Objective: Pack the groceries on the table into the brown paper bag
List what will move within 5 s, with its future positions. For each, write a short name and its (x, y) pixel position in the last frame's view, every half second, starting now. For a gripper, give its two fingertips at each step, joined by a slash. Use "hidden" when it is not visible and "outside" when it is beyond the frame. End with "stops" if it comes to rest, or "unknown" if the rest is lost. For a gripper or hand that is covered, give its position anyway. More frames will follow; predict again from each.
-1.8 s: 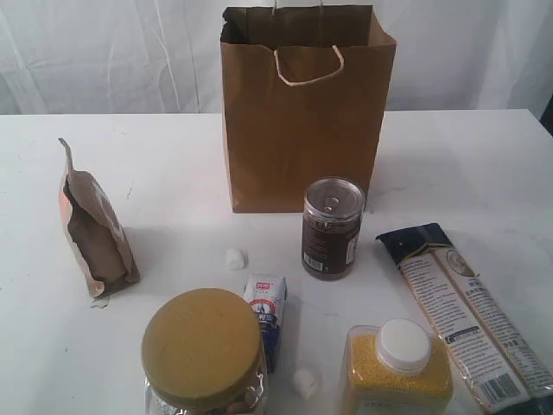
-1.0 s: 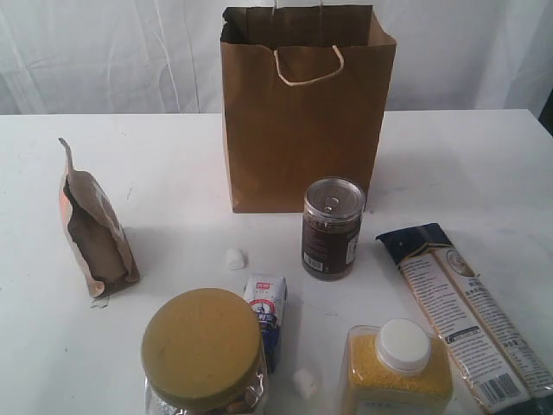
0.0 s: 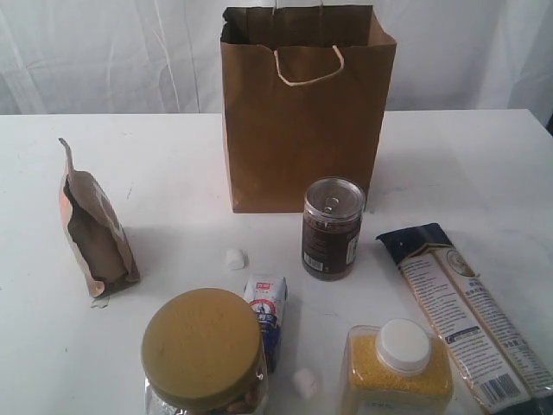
dark can with silver lid: (332, 228) (332, 228) (332, 228) (332, 228) (332, 228) (332, 228) (332, 228) (332, 228) (332, 228) (333, 228) (336, 186)
robot's right gripper: outside (415, 102)/(492, 85) (353, 163)/(431, 159) (341, 170)/(416, 171) (307, 206)/(380, 201) (294, 215)/(365, 200) (296, 218)/(364, 200) (296, 226)/(362, 207) (295, 224)/(360, 205) (302, 230)/(351, 216) (304, 189)/(357, 174)

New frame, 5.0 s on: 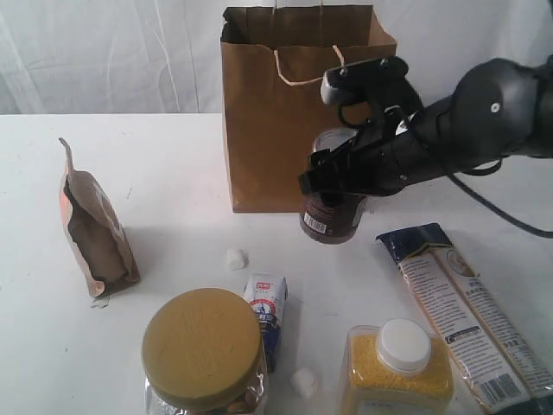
dark can with silver lid: (336, 186) (377, 122) (425, 57) (464, 5) hidden hidden (359, 6) (338, 13) (331, 22) (324, 29) (322, 31)
robot's right gripper: (304, 189)/(357, 174) (344, 122)/(410, 101) (401, 9)/outside outside outside outside outside outside (327, 15)/outside (319, 35)/(352, 6) (318, 38)/(350, 9)

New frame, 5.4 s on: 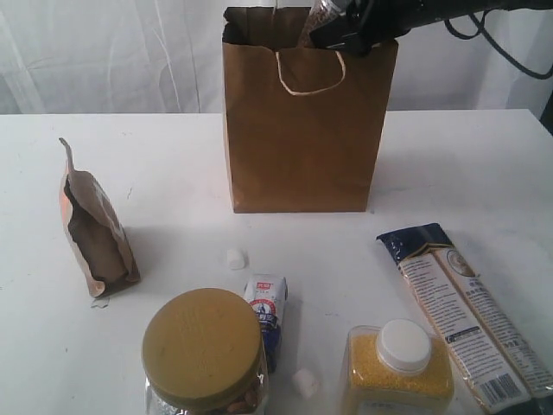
brown paper bag: (305, 109) (292, 109) (285, 109) stops
robot's right gripper: (316, 38)/(348, 8) (313, 19)/outside outside outside (436, 65)/(479, 47) (451, 138)/(499, 101) (481, 300)/(519, 215) outside/(472, 336) (438, 393)/(457, 291) outside/(436, 319) (381, 405)/(406, 321)

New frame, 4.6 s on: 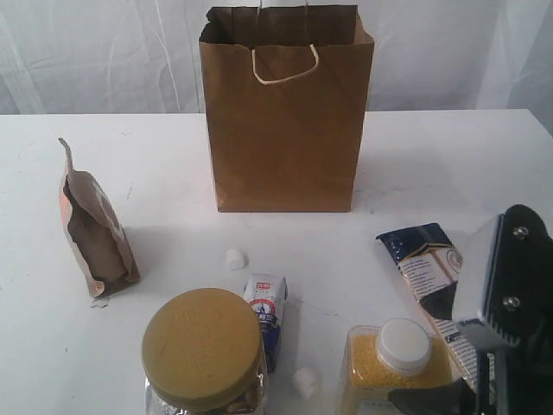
yellow grain bottle with white cap: (397, 375) (389, 375) (381, 374) (406, 210) (480, 68) (497, 13) (467, 10) (440, 6) (412, 3) (380, 5) (366, 6)
robot's right gripper: (400, 401)/(426, 312) (379, 410)/(403, 326) (378, 399)/(395, 344) (365, 273)/(398, 223) outside outside outside outside outside outside outside

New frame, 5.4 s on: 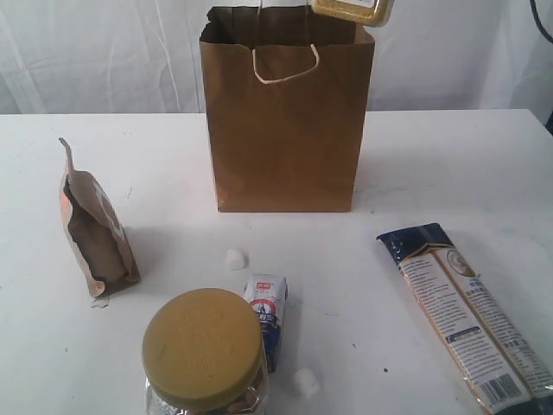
yellow grain bottle with white cap: (353, 7) (350, 13) (346, 13) (351, 13) hidden hidden hidden (374, 3) (352, 10) (340, 16) (339, 17)

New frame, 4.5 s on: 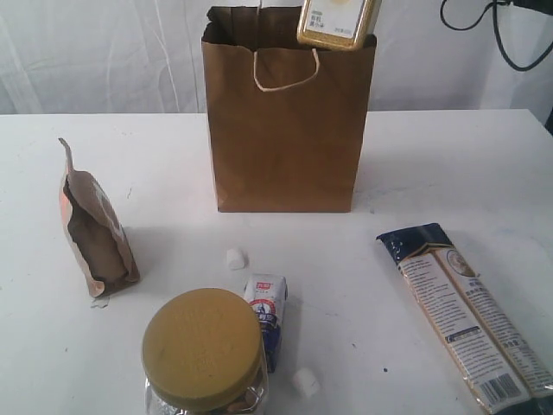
brown paper bag: (287, 109) (287, 109) (287, 109) (280, 110) (275, 111) stops
clear nut jar with gold lid: (204, 361) (204, 361) (204, 361) (204, 361) (204, 361) (204, 361) (204, 361) (201, 362) (198, 363) (189, 363) (178, 362)
robot's right gripper: outside outside outside outside outside (456, 57)/(488, 64) (370, 219)/(405, 199) (311, 269)/(345, 239) (243, 354)/(288, 278) outside/(246, 357) outside/(250, 345)

